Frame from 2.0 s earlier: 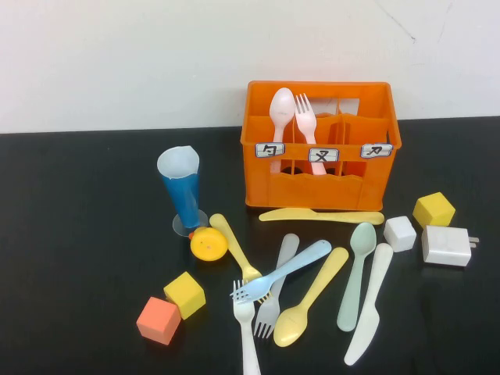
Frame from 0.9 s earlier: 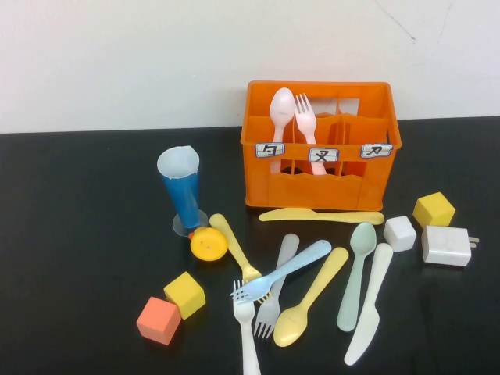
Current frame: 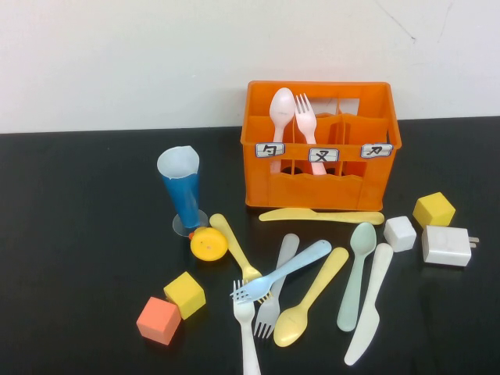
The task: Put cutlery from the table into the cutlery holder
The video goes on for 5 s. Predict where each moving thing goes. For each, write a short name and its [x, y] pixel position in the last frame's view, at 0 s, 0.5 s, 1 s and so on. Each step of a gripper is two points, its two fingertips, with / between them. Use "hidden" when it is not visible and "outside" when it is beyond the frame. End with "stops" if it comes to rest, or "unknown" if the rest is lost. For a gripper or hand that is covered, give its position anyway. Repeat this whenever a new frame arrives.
white plastic knife: [370, 305] [370, 305] [370, 305] [370, 305] [370, 305] [370, 305] [370, 305] [371, 305] [376, 307] [354, 275] [340, 167]
mint green plastic spoon: [356, 275] [356, 275] [356, 275] [356, 275] [356, 275] [356, 275] [356, 275] [353, 274] [345, 271] [336, 268] [336, 269]
yellow plastic spoon: [309, 301] [309, 301] [309, 301] [309, 301] [309, 301] [309, 301] [309, 301] [308, 301] [307, 303] [303, 307] [302, 309]
robot's right gripper: outside outside outside [458, 282]/[458, 282] [401, 250]/[401, 250] [384, 254]/[384, 254] [386, 253]/[399, 254] [363, 282]/[395, 287] [366, 281]/[378, 280] [336, 262]/[347, 260] [329, 141]/[340, 136]

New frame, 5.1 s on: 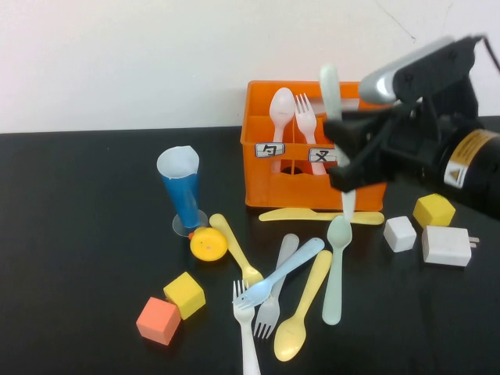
white plastic knife: [338, 142] [354, 101] [370, 60] [387, 47] [382, 87] [374, 133] stops
mint green plastic spoon: [336, 269] [336, 269] [336, 269] [336, 269] [336, 269] [336, 269] [336, 269] [336, 269] [336, 268] [341, 269] [347, 283]
robot's right gripper: [328, 121]/[339, 114] [340, 15]/[355, 8] [345, 32]/[359, 26] [380, 37]/[393, 33] [374, 74]/[388, 70] [377, 76]/[406, 65] [397, 222]/[424, 213] [353, 288]/[380, 282] [310, 272]/[336, 269] [333, 272]/[359, 267] [344, 292]/[357, 288]

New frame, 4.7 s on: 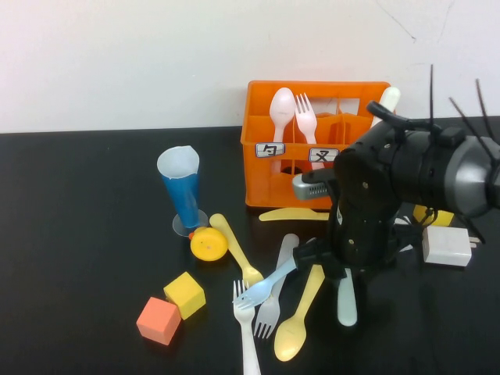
mint green plastic spoon: [344, 270] [349, 291] [333, 186] [330, 91] [370, 51] [356, 52] [338, 51] [291, 58] [275, 112] [282, 132] [288, 137]
yellow plastic spoon: [302, 309] [295, 322] stops
robot's right gripper: [336, 279]/[362, 274] [349, 306]/[361, 300] [308, 234]/[320, 229] [324, 102]/[340, 97] [361, 72]/[377, 67] [356, 84]/[371, 80] [328, 69]/[342, 65] [277, 79]/[289, 75] [261, 99]/[283, 91] [310, 81]/[315, 78] [466, 154]/[467, 154]

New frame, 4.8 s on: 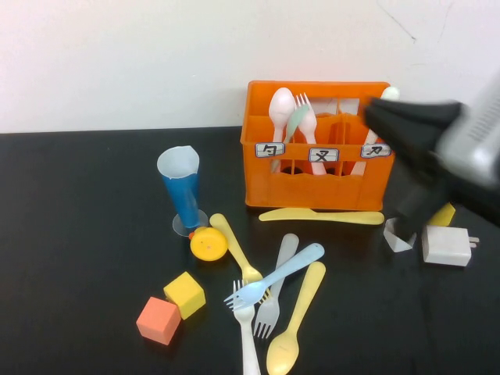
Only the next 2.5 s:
robot's right gripper: [371, 110]/[371, 109] outside outside outside outside outside

